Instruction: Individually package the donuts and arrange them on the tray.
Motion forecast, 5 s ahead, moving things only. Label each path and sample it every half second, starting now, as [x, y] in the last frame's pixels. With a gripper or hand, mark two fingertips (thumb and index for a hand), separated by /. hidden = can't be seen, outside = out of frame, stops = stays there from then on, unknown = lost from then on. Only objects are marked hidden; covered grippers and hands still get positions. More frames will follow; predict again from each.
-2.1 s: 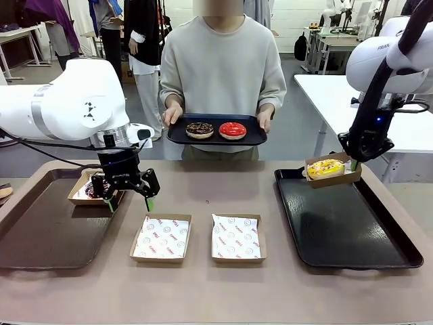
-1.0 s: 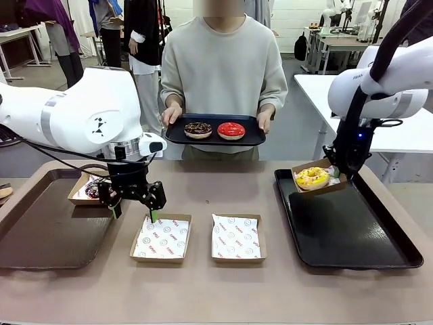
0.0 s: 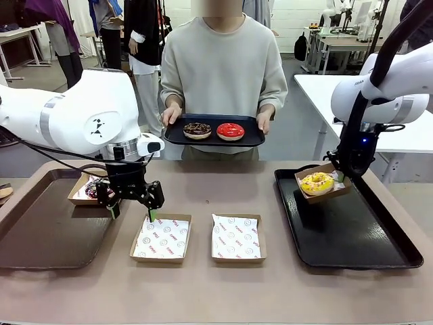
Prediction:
paper-lined cardboard box: [162, 238] [162, 238] [162, 238] [162, 238] [162, 238] [161, 238] [161, 236] [165, 223] [167, 198] [170, 173] [171, 168]
hand on the left: [171, 123]/[166, 127] [171, 123]/[166, 127] [172, 123]/[166, 127] [172, 123]/[166, 127] [172, 123]/[166, 127] [173, 123]/[166, 127] [173, 122]/[166, 126] [176, 121]/[169, 126] [186, 118]/[177, 124] [196, 116]/[184, 123] [198, 124]/[186, 131]
robot's left gripper: [152, 220]/[119, 217] [150, 222]/[117, 220] [151, 228]/[118, 226] [152, 235]/[120, 232] [141, 236]/[135, 235] [143, 237]/[134, 236] [140, 235]/[140, 235] [144, 210]/[143, 210] [142, 175]/[141, 175] [150, 165]/[149, 165] [150, 163]/[149, 163]
robot's right gripper: [343, 180]/[342, 180] [346, 180]/[345, 180] [344, 182]/[343, 182] [347, 184]/[342, 184] [350, 185]/[337, 184] [358, 183]/[331, 180] [358, 181]/[330, 177] [362, 179]/[337, 165] [405, 177]/[396, 152] [413, 197]/[420, 171] [410, 200]/[418, 174]

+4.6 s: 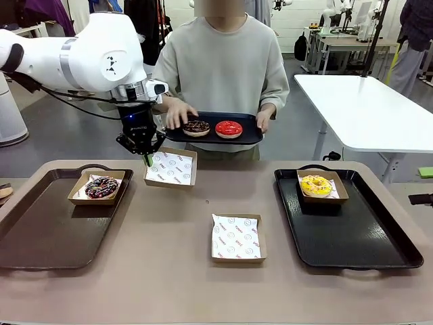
paper-lined cardboard box: [170, 168] [171, 167] [171, 167] [171, 167] [171, 167] [171, 168] [171, 168] [171, 168] [171, 168] [167, 163] [138, 159]
chocolate sprinkle donut: [196, 128] [191, 135] [187, 143] [180, 153] [176, 165] [176, 169] [176, 169] [176, 169] [176, 169] [172, 165] [145, 159]
red frosted donut: [229, 129] [228, 130] [227, 131] [227, 131] [227, 130] [225, 129] [222, 129] [217, 130] [219, 129] [226, 128] [229, 129]
small black serving tray: [213, 128] [212, 129] [212, 129] [212, 130] [211, 130] [209, 129] [206, 129] [202, 130] [204, 129] [210, 128] [214, 129]
hand on the left: [198, 115]/[185, 123] [198, 126]/[186, 133] [199, 137]/[187, 143] [198, 150]/[185, 156] [196, 156]/[181, 164] [186, 134]/[174, 142] [168, 119]/[160, 125] [157, 124]/[152, 127] [158, 123]/[153, 127] [165, 123]/[159, 125] [169, 123]/[163, 127]
hand on the right: [259, 127]/[265, 132] [258, 127]/[264, 132] [258, 128]/[263, 133] [257, 128]/[263, 132] [257, 127]/[262, 132] [255, 126]/[261, 131] [252, 126]/[258, 131] [248, 127]/[254, 131] [249, 126]/[255, 130] [256, 125]/[262, 130] [260, 126]/[265, 131]
robot's left gripper: [150, 164]/[149, 164] [150, 163]/[149, 163] [150, 163]/[150, 163] [150, 163]/[150, 163] [150, 163]/[150, 163] [150, 163]/[150, 163] [150, 163]/[150, 163] [150, 163]/[150, 163] [150, 163]/[150, 163] [146, 158]/[146, 158] [112, 145]/[111, 145]
robot's right gripper: [411, 200]/[419, 175] [410, 200]/[418, 175] [410, 200]/[418, 175] [410, 200]/[418, 175] [410, 200]/[418, 175] [410, 200]/[418, 175] [410, 200]/[418, 175] [410, 200]/[418, 175] [410, 200]/[418, 175] [393, 199]/[394, 176] [342, 180]/[329, 157]

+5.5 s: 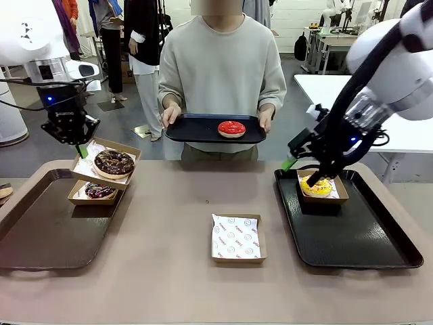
paper-lined cardboard box: [106, 163] [100, 167] [98, 169] [86, 170] [59, 178] [40, 187] [42, 190] [44, 196] [42, 202] [43, 209] [45, 215]
chocolate sprinkle donut: [114, 165] [108, 168] [106, 170] [94, 171] [68, 179] [49, 188] [52, 191] [53, 197] [51, 203] [53, 210] [54, 216]
robot's left gripper: [83, 157]/[82, 157] [76, 162]/[75, 162] [76, 163]/[75, 163] [66, 163]/[65, 163] [26, 175]/[25, 175] [15, 184]/[15, 184] [17, 183]/[16, 183] [19, 194]/[19, 194] [17, 199]/[17, 199] [20, 207]/[19, 207] [23, 212]/[22, 212]
robot's right gripper: [307, 185]/[283, 171] [296, 194]/[270, 184] [298, 192]/[272, 182] [288, 200]/[259, 195] [269, 219]/[236, 218] [277, 226]/[244, 225] [279, 226]/[245, 225] [286, 233]/[252, 232] [279, 234]/[246, 231] stops

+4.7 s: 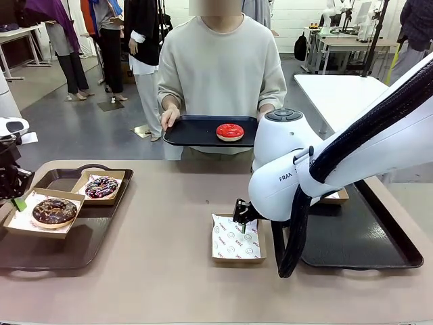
paper-lined cardboard box: [45, 213] [45, 217] [45, 222] stops
paper-lined cardboard box: [238, 238] [238, 238] [238, 238] [238, 238] [237, 237] [233, 223] [232, 196] [233, 170] [231, 165] [229, 162] [229, 161]
chocolate sprinkle donut: [54, 213] [54, 218] [53, 222] stops
red frosted donut: [230, 132] [230, 132] [230, 132] [229, 131] [229, 131] [229, 131] [229, 131] [226, 131] [224, 130] [222, 129] [217, 125]
hand on the left: [170, 126]/[164, 130] [170, 126]/[164, 130] [170, 125]/[164, 129] [170, 125]/[164, 129] [170, 125]/[164, 129] [170, 125]/[164, 129] [170, 124]/[163, 129] [181, 123]/[174, 129] [208, 122]/[201, 128] [229, 120]/[223, 126] [225, 116]/[220, 124]
robot's left gripper: [22, 210]/[21, 210] [23, 212]/[23, 212] [25, 217]/[22, 217] [31, 219]/[15, 218] [37, 216]/[6, 215] [40, 209]/[8, 211] [16, 155]/outside outside outside stops
robot's right gripper: [278, 234]/[245, 230] [277, 235]/[244, 230] [266, 236]/[253, 235] [259, 236]/[258, 236] [259, 236]/[258, 235] [257, 231]/[257, 231] [260, 184]/[259, 184] [253, 161]/[253, 161] [250, 157]/[250, 156] stops

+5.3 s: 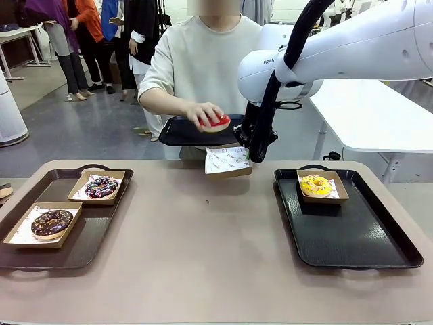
paper-lined cardboard box: [229, 161] [228, 161] [228, 162] [228, 160] [244, 158] [285, 172] [310, 194] [313, 196] [313, 197] [318, 206] [328, 212]
red frosted donut: [214, 123] [223, 151] [229, 161] [229, 160] [243, 157] [279, 171] [302, 194] [305, 196] [305, 197] [311, 206] [321, 213]
small black serving tray: [209, 130] [210, 131] [209, 132] [205, 133] [200, 133] [199, 132] [206, 131] [233, 126] [269, 118] [301, 110] [321, 111]
hand on the left: [223, 114]/[218, 123] [234, 140]/[228, 151] [226, 137]/[221, 147] [190, 126]/[184, 133] [156, 128]/[150, 133] [155, 129]/[148, 132] [161, 128]/[155, 132] [189, 125]/[184, 131] [233, 122]/[230, 128] [282, 121]/[277, 125] [319, 124]/[314, 128]
hand on the right: outside outside outside outside outside [245, 128]/[251, 133] [250, 126]/[257, 130] [269, 118]/[277, 121] [289, 105]/[299, 107] [302, 97]/[314, 97] [312, 98]/[323, 98]
robot's right gripper: [249, 157]/[249, 157] [249, 157]/[249, 157] [249, 157]/[249, 157] [249, 157]/[248, 157] [261, 145]/[261, 145] [310, 162]/[310, 162] [340, 189]/[340, 189] [336, 188]/[336, 188] [337, 188]/[336, 188] [342, 195]/[341, 195] [355, 208]/[355, 208]

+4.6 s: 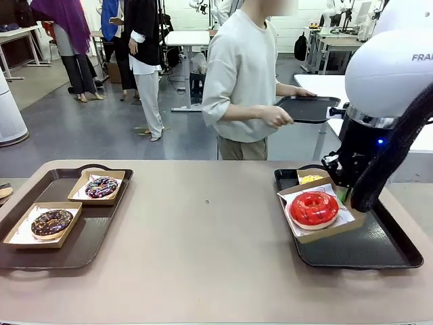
paper-lined cardboard box: [321, 210] [330, 212] [339, 215] [342, 218] [339, 223] [337, 227] [333, 230] [329, 230] stops
red frosted donut: [313, 210] [323, 213] [332, 217] [335, 221] [332, 225] [329, 229] [326, 232] stops
small black serving tray: [306, 109] [324, 111] [342, 113] [353, 115] [360, 118] [366, 121] [367, 121] [369, 122] stops
hand on the left: [292, 121]/[287, 125] [326, 124]/[320, 129] [360, 127]/[354, 134] [375, 129]/[369, 136] [377, 129]/[373, 136] [380, 129]/[376, 136] [381, 128]/[378, 135] [382, 129]/[379, 135] [384, 129]/[381, 135] stops
hand on the right: [304, 95]/[316, 95] [314, 98]/[325, 98] [323, 101]/[334, 101] [332, 103]/[341, 103] [340, 106]/[347, 105] [347, 108]/[353, 107] stops
robot's right gripper: [345, 199]/[344, 199] [358, 208]/[357, 207] [366, 208]/[365, 208] [365, 214]/[364, 214] [362, 215]/[362, 215] [356, 222]/[356, 222] [362, 225]/[337, 223] [367, 222]/[334, 217] [368, 220]/[334, 215] [369, 214]/[333, 202] [395, 144]/[371, 107]

